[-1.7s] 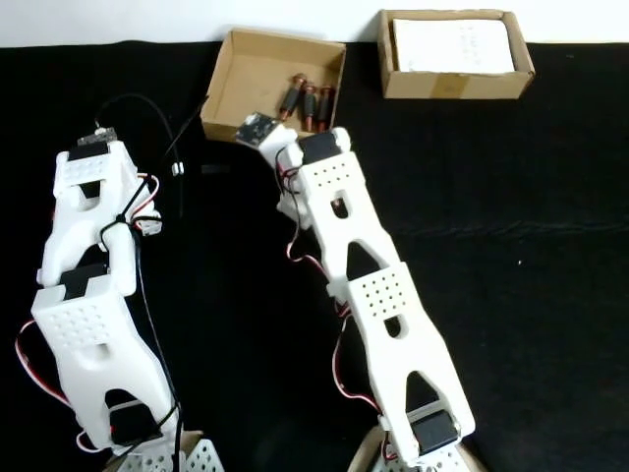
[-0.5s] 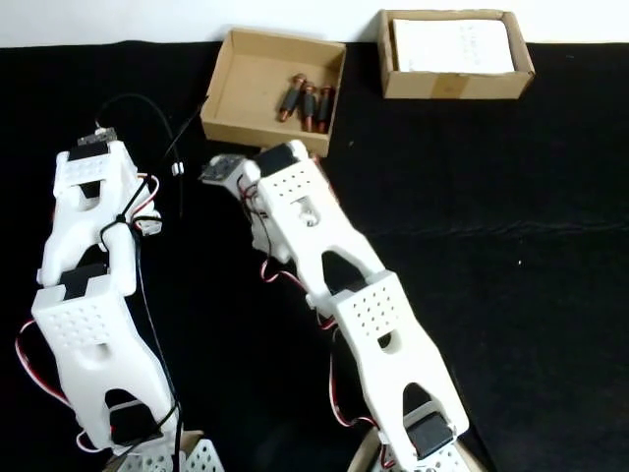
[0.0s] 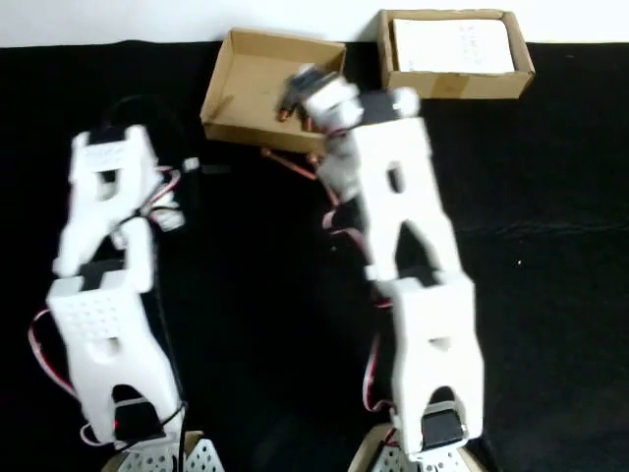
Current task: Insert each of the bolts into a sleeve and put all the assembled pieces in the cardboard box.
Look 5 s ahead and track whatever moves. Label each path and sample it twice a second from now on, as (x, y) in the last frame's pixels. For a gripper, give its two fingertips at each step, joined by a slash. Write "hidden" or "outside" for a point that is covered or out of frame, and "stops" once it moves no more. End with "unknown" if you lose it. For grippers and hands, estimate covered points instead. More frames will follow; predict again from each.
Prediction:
copper bolt: (288, 163) (289, 164) (289, 164) (280, 176) hidden (260, 245) (262, 245) (266, 245) (267, 230) (260, 191) (211, 176)
left gripper: (167, 218)/(143, 224) (235, 188)/(209, 182) (287, 167)/(259, 150) (281, 178)/(251, 166) (273, 192)/(250, 190) (269, 220)/(255, 217) (270, 230)/(259, 227) (274, 229)/(262, 228) (274, 214)/(262, 213) (269, 176)/(256, 174) (220, 168)/(205, 166)
right gripper: (340, 187)/(355, 179) (386, 163)/(401, 159) (423, 144)/(438, 144) (425, 143)/(441, 143) (428, 142)/(444, 142) (428, 142)/(443, 142) (426, 142)/(442, 142) (426, 143)/(441, 143) (428, 135)/(443, 135) (432, 117)/(449, 117) (426, 156)/(444, 154)

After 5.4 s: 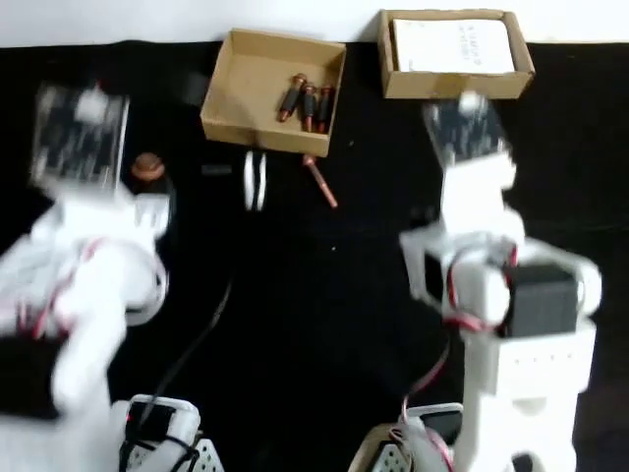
copper bolt: (149, 177) (142, 188) (225, 162) (300, 162) (318, 170) (313, 174) (315, 187) (315, 205) (331, 173) (314, 89) (287, 94)
black sleeve: (425, 216) (342, 264) (311, 227) (310, 225) hidden hidden hidden hidden (331, 177) (314, 90) (287, 95)
copper bolt with black sleeve: (292, 97) (292, 97) (292, 97) (292, 97) (292, 97) (292, 97) (292, 97) (292, 97) (292, 97) (288, 96) (267, 91)
left gripper: (157, 179)/(141, 177) (150, 192)/(133, 190) (234, 161)/(215, 157) (309, 159)/(291, 155) (328, 166)/(309, 162) (322, 172)/(304, 167) (324, 187)/(305, 181) (305, 210)/(278, 200) (222, 212)/(175, 200) (128, 232)/(92, 228) (130, 214)/(97, 212)
right gripper: (416, 218)/(434, 213) (335, 269)/(351, 259) (305, 234)/(321, 225) (304, 231)/(320, 223) (305, 230)/(321, 223) (305, 231)/(321, 223) (305, 230)/(321, 222) (311, 222)/(327, 215) (323, 181)/(341, 175) (307, 91)/(327, 87) (288, 79)/(318, 75)

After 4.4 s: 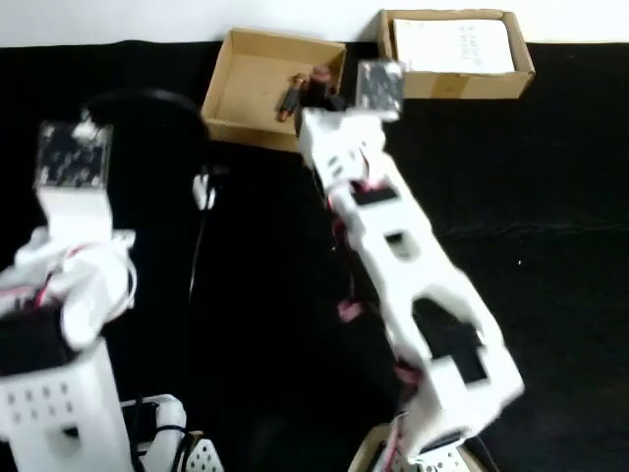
copper bolt: (319, 88) (293, 93) (266, 99) (248, 102) stops
black sleeve: (319, 89) (293, 94) (266, 99) (248, 102) stops
copper bolt with black sleeve: (292, 97) (271, 92) (250, 87) (234, 83) stops
left gripper: (128, 236)/(90, 231) (130, 218)/(96, 216) (132, 199)/(102, 200) (179, 182)/(152, 185) (219, 185)/(193, 187) (224, 184)/(199, 184) (180, 203)/(156, 206) (105, 242)/(85, 251) (95, 270)/(77, 280) stops
right gripper: (311, 93)/(329, 89) (292, 82)/(320, 78) (274, 70)/(310, 66) (279, 100)/(316, 94) (308, 135)/(342, 129) (318, 151)/(349, 142) (282, 169)/(310, 154) (227, 190)/(252, 169) (214, 191)/(234, 164) (216, 186)/(230, 167) (233, 200)/(246, 185)

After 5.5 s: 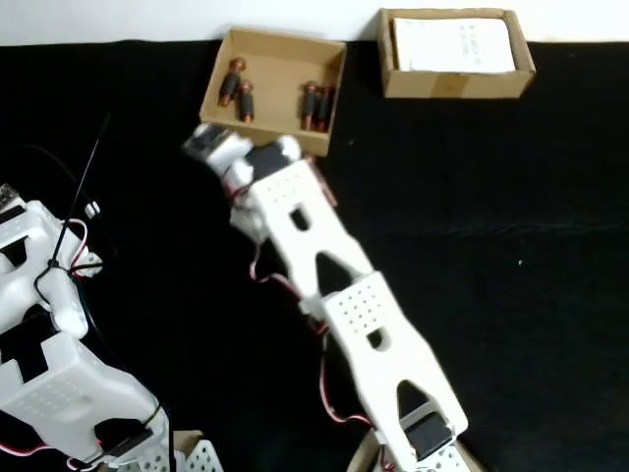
copper bolt: (320, 180) (320, 180) (320, 180) (320, 180) (320, 180) (320, 180) (320, 180) (320, 180) (317, 183) (301, 199) (298, 218)
left gripper: (98, 271)/(81, 281) (100, 270)/(82, 280) (102, 269)/(84, 279) (103, 269)/(85, 279) (104, 269)/(87, 278) (138, 249)/(115, 256) (234, 208)/(204, 209) (332, 179)/(301, 181) (327, 181)/(299, 187) (310, 189)/(294, 189) (307, 206)/(292, 205)
right gripper: (254, 218)/(266, 206) (284, 248)/(296, 238) (307, 275)/(319, 266) (307, 286)/(320, 277) (322, 287)/(335, 279) (389, 274)/(404, 271) (466, 271)/(482, 273) (459, 299)/(475, 301) stops

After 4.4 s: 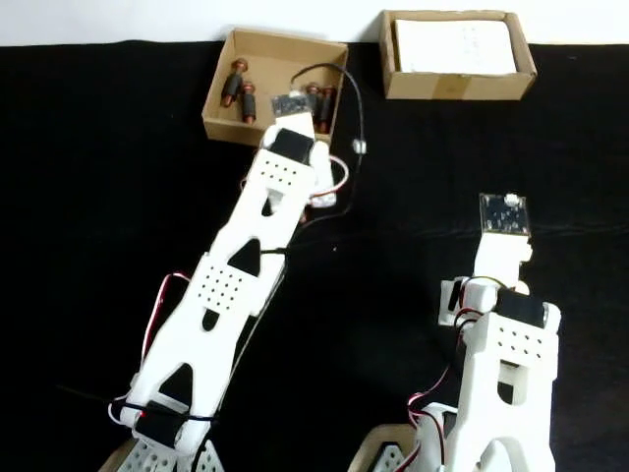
copper bolt: (302, 195) (298, 214) (295, 234) (292, 254) (285, 226) (279, 199) (272, 171) (290, 187) (307, 202) (314, 210) (324, 206)
left gripper: (311, 186)/(294, 186) (308, 203)/(292, 202) (305, 219)/(291, 217) (303, 236)/(289, 233) (296, 213)/(280, 210) (288, 191)/(272, 188) (281, 168)/(263, 165) (298, 185)/(281, 181) (316, 201)/(298, 198) (323, 209)/(306, 205) (333, 206)/(316, 201)
right gripper: (457, 302)/(474, 304) (457, 301)/(474, 303) (458, 300)/(474, 302) (458, 299)/(475, 301) (437, 280)/(455, 280) (417, 260)/(435, 258) (396, 241)/(416, 237) (360, 250)/(378, 244) (324, 259)/(341, 251) (303, 265)/(318, 256) (304, 265)/(319, 256)

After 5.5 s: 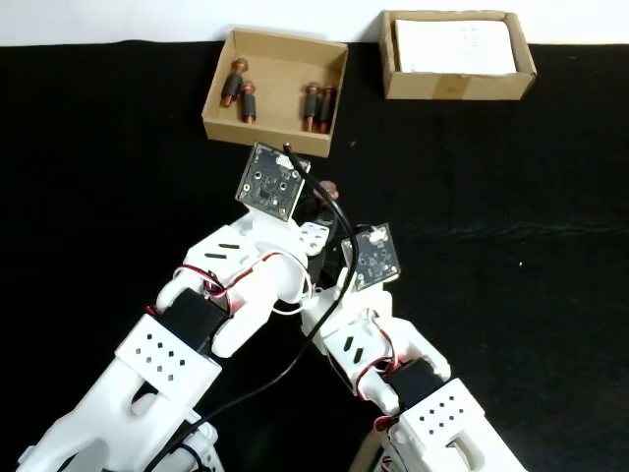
copper bolt: (324, 207) (307, 204) (323, 204) (322, 208) (316, 213) (313, 230) (312, 251) (333, 201) (333, 117) (306, 79) hidden
black sleeve: hidden (310, 261) hidden hidden hidden hidden (312, 260) (333, 204) (333, 120) (306, 80) hidden
left gripper: (333, 206)/(316, 202) (316, 202)/(298, 198) (331, 203)/(314, 198) (331, 207)/(314, 202) (325, 212)/(307, 207) (324, 232)/(300, 220) (325, 258)/(292, 237) (272, 256)/(231, 239) (195, 258)/(160, 251) (188, 270)/(155, 265) (186, 268)/(153, 265)
right gripper: (304, 265)/(319, 256) (303, 265)/(319, 256) (303, 265)/(319, 256) (305, 264)/(321, 255) (306, 263)/(322, 254) (306, 263)/(322, 254) (305, 263)/(321, 255) (325, 208)/(343, 202) (324, 123)/(343, 118) (296, 83)/(316, 78) (274, 74)/(312, 65)

